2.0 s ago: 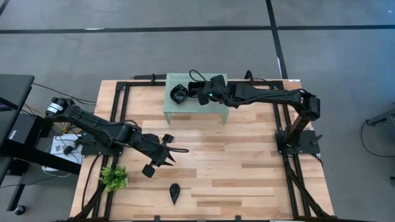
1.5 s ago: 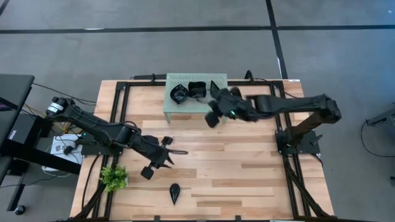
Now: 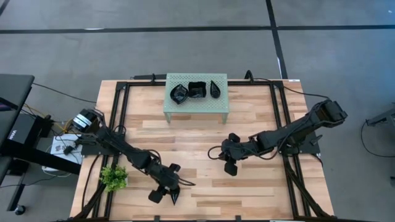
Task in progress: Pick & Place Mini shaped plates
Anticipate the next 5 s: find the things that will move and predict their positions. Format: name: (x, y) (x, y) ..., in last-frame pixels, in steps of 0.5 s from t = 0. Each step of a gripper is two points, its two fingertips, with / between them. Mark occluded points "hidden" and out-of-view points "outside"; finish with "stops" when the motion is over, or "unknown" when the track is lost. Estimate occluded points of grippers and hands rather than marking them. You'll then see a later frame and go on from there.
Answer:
black teardrop-shaped mini plate: (175, 193) (175, 193) (173, 190) (187, 175) stops
robot's left gripper: (177, 190)/(173, 196) (175, 192)/(171, 197) (172, 191)/(169, 194) (187, 174)/(185, 178) (192, 166)/(190, 170) (187, 165)/(186, 169) (189, 165)/(188, 169) (190, 181)/(188, 185) (199, 169)/(197, 173) (196, 159)/(195, 163) (185, 156)/(184, 160)
robot's right gripper: (218, 158)/(218, 156) (218, 158)/(218, 156) (219, 164)/(219, 162) (218, 166)/(218, 163) (218, 165)/(218, 162) (217, 163)/(218, 161) (217, 161)/(217, 159) (216, 158)/(216, 156) (216, 158)/(216, 156) (216, 158)/(216, 156) (201, 161)/(201, 159)

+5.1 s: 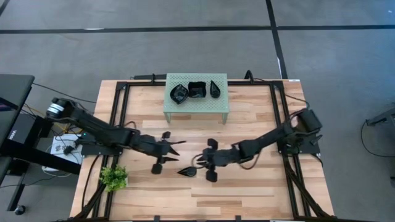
black teardrop-shaped mini plate: (188, 172) (188, 171) (190, 168) (189, 169) (189, 169) (189, 169) (189, 169) (189, 167) (195, 147) (205, 115) (214, 89)
robot's left gripper: (180, 156)/(179, 160) (170, 153)/(169, 157) stops
robot's right gripper: (197, 163)/(197, 161) (189, 170)/(189, 168) (190, 167)/(190, 164) (188, 167)/(189, 165) (196, 172)/(196, 169) (195, 173)/(194, 170) (195, 172)/(193, 166) (195, 170)/(193, 166) (183, 169)/(183, 169) (206, 121)/(206, 121) (215, 94)/(215, 94)

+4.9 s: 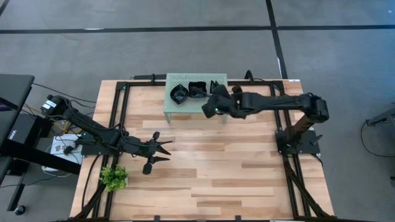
robot's left gripper: (171, 155)/(170, 160) (171, 155)/(170, 160) (171, 155)/(170, 160) (171, 155)/(170, 160) (171, 155)/(170, 160) (167, 140)/(166, 145) (145, 129)/(144, 133) (146, 132)/(146, 136) (147, 121)/(148, 126) (149, 121)/(149, 125) (151, 123)/(151, 127)
robot's right gripper: (215, 96)/(215, 96) (213, 90)/(213, 90) (211, 92)/(211, 92) (207, 91)/(208, 91) (207, 92)/(209, 91) (222, 111)/(224, 108) (240, 138)/(241, 135) (246, 144)/(246, 141) (248, 145)/(247, 143) (242, 124)/(242, 124) (242, 123)/(242, 122)

